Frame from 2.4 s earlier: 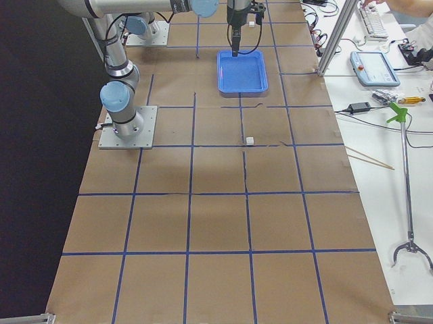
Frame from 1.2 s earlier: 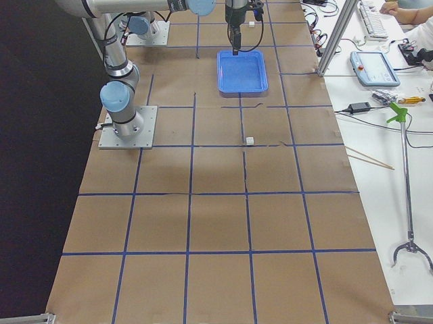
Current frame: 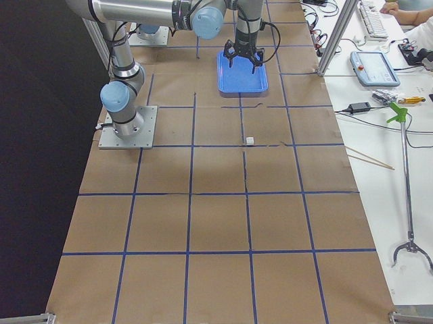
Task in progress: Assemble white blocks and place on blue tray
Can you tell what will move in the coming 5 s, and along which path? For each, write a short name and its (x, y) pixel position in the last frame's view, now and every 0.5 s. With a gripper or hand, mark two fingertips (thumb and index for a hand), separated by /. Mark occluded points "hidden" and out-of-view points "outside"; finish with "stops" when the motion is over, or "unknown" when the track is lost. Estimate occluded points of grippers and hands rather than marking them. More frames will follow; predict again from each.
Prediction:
small white block: hidden hidden hidden (252, 21) (250, 28) (245, 47) (239, 58) (236, 66) (236, 68) stops
robot's left gripper: (252, 8)/(251, 15) (252, 17)/(251, 24) (251, 20)/(250, 25) (252, 20)/(252, 22) (254, 22)/(253, 25) (245, 47)/(241, 49) (237, 60)/(232, 61) (239, 65)/(233, 65) (239, 68)/(233, 68) (241, 67)/(231, 67) (240, 46)/(225, 47)
robot's right gripper: (232, 67)/(252, 73) (241, 91)/(263, 91) (247, 101)/(269, 100) (249, 115)/(270, 115) (249, 129)/(268, 127) (248, 136)/(266, 134) (244, 139)/(262, 138) (240, 140)/(258, 139) (241, 141)/(255, 140) (244, 142)/(253, 141) (249, 138)/(256, 137)

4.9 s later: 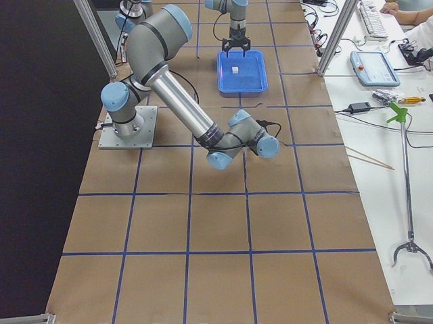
human hand: (385, 10)/(380, 11) (385, 10)/(380, 11) (385, 10)/(380, 11) (385, 10)/(380, 11) (385, 10)/(380, 11) (394, 12)/(390, 9) (396, 14)/(393, 11) stops
robot's left gripper: (243, 54)/(227, 55) (231, 20)/(214, 19) (222, 1)/(207, 3) outside outside outside stops
robot's right gripper: (248, 140)/(254, 140) (251, 125)/(259, 124) (249, 96)/(256, 96) (242, 78)/(249, 78) (239, 72)/(245, 72) (238, 72)/(244, 72) (236, 72)/(242, 72) (234, 72)/(239, 72) stops

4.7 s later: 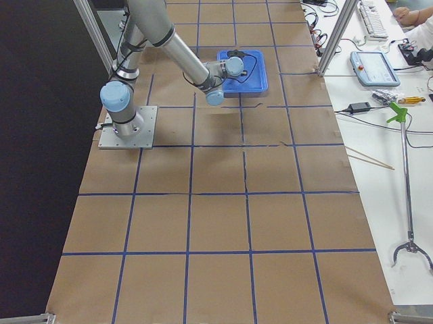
human hand: (396, 15)/(392, 13) (396, 15)/(392, 13) (397, 15)/(393, 13) (397, 15)/(393, 13) (396, 16)/(392, 14) (395, 18)/(391, 16) (394, 20)/(389, 19) (393, 23)/(387, 22) (393, 25)/(386, 25) stops
robot's right gripper: (231, 73)/(237, 74) (231, 73)/(237, 74) (231, 74)/(237, 74) (231, 73)/(237, 74) (231, 74)/(237, 74) (232, 73)/(237, 74) (232, 73)/(237, 74) (231, 73)/(238, 74) (230, 73)/(239, 74) (230, 73)/(240, 73) (236, 68)/(251, 70)

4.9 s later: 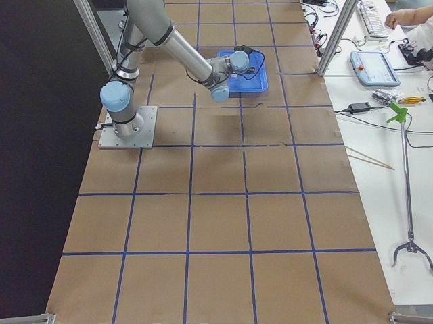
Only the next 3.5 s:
robot's right gripper: (233, 69)/(247, 72) (239, 64)/(254, 68) (238, 62)/(253, 71) (235, 63)/(244, 76) (228, 56)/(231, 69) (225, 44)/(224, 57) (227, 44)/(226, 57) (230, 44)/(230, 58)

